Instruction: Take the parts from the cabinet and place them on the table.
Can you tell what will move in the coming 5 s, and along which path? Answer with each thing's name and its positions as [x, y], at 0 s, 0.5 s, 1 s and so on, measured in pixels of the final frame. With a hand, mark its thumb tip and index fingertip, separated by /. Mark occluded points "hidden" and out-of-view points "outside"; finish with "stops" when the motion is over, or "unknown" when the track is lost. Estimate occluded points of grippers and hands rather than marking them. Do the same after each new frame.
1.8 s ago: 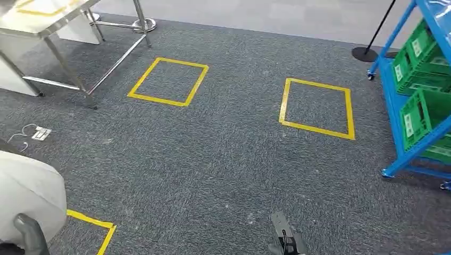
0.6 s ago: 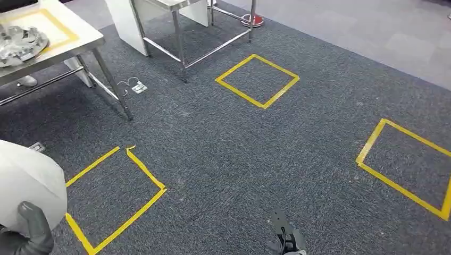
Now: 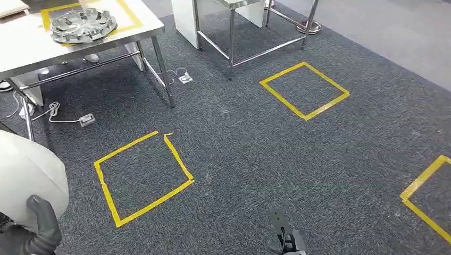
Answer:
white curved plastic part: [23, 180] [20, 183] [21, 180] [20, 179] [18, 182] [18, 186] [19, 185] [18, 183] [18, 183] [14, 185] [13, 189]
left robot hand: [33, 201]/[30, 183] [23, 203]/[23, 185] [22, 199]/[23, 182] [17, 199]/[20, 181] [15, 201]/[18, 183] [15, 205]/[18, 187] [16, 204]/[19, 186] [14, 204]/[18, 186] [13, 201]/[17, 185] [7, 206]/[12, 188] [4, 208]/[8, 191]
right robot hand: [268, 244]/[291, 225] [266, 246]/[290, 228] [266, 250]/[290, 231] [265, 248]/[288, 228] [264, 248]/[287, 228] [267, 251]/[289, 231] [268, 252]/[290, 233] stops

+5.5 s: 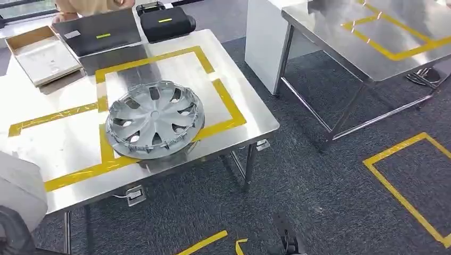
white curved plastic part: [13, 194] [34, 171] [34, 160] [6, 149] [4, 145] [11, 168] [19, 192] [30, 201] [52, 159] [65, 136] [71, 121]
left robot hand: [1, 211]/[4, 194] [41, 196]/[25, 189] [62, 173]/[56, 164] [22, 167]/[18, 156] [5, 173]/[2, 156] [25, 169]/[10, 145] [45, 166]/[19, 135] [64, 161]/[31, 125] [81, 155]/[53, 119] [81, 154]/[55, 117] [78, 155]/[52, 118]

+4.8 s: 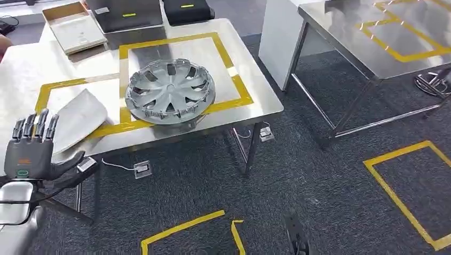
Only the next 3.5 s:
white curved plastic part: [73, 122] [75, 112] [77, 95] [74, 82] [78, 67] [72, 67] stops
left robot hand: [82, 153]/[56, 116] [76, 159]/[49, 122] [74, 167]/[47, 132] [69, 174]/[44, 137] [62, 178]/[42, 138] [67, 209]/[56, 183] outside outside

